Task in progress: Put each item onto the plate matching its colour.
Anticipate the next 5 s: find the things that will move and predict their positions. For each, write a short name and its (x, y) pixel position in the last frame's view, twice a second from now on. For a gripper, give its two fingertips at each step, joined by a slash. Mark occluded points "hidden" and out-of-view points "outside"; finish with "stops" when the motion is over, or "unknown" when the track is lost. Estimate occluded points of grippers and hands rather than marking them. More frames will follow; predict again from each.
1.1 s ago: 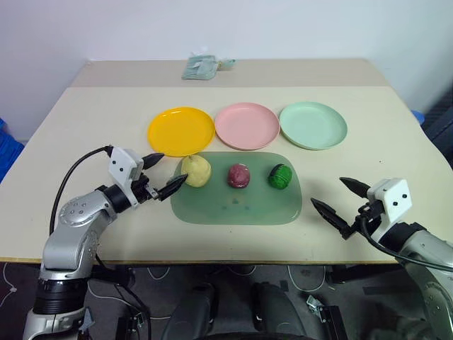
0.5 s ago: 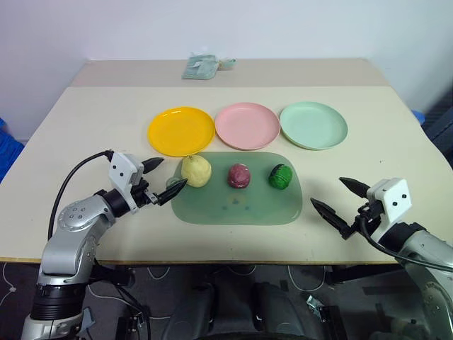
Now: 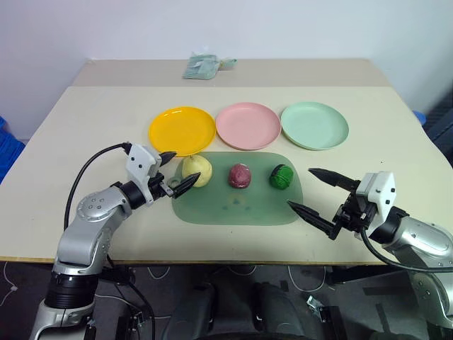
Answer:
yellow pear: (196, 171) (195, 169) (190, 155) (164, 118) (172, 113) (169, 117) (168, 118) (168, 118) (166, 118) (164, 119) (162, 120)
purple-red round fruit: (239, 176) (239, 176) (239, 176) (243, 176) (243, 176) (243, 176) (243, 158) (245, 113) (241, 115) (238, 126) (236, 135)
left gripper: (177, 152)/(201, 172) (180, 161)/(203, 176) (179, 151)/(196, 160) (160, 117)/(182, 124) (192, 120)/(223, 136) (229, 148)/(246, 169) (239, 147)/(252, 166) (238, 107)/(256, 115) (228, 115)/(244, 130) (217, 132)/(231, 154) (208, 147)/(221, 176)
right gripper: (308, 169)/(287, 201) (294, 168)/(277, 203) (296, 164)/(276, 196) (297, 162)/(276, 193) (300, 161)/(278, 191) (302, 158)/(278, 188) (307, 165)/(284, 194) (308, 161)/(283, 191) (302, 160)/(278, 187) (297, 160)/(275, 185) (289, 160)/(270, 182)

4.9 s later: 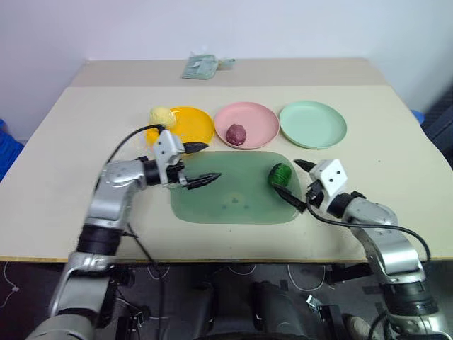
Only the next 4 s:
green striped toy watermelon: (280, 175) (277, 175) (278, 173) (278, 171) (278, 165) (285, 147) (312, 128) (329, 129) (334, 131)
left gripper: (209, 145)/(222, 174) (204, 153)/(217, 184) (201, 154)/(215, 184) (199, 153)/(215, 183) (196, 153)/(213, 183) (196, 149)/(213, 179) (190, 143)/(211, 170) (188, 145)/(210, 170) (183, 152)/(204, 177)
right gripper: (293, 160)/(272, 184) (275, 161)/(265, 172) (273, 158)/(258, 177) (272, 156)/(262, 169) (270, 152)/(262, 163) (280, 135)/(270, 145) (309, 106)/(293, 114) (323, 98)/(296, 121) (328, 166)/(304, 190)

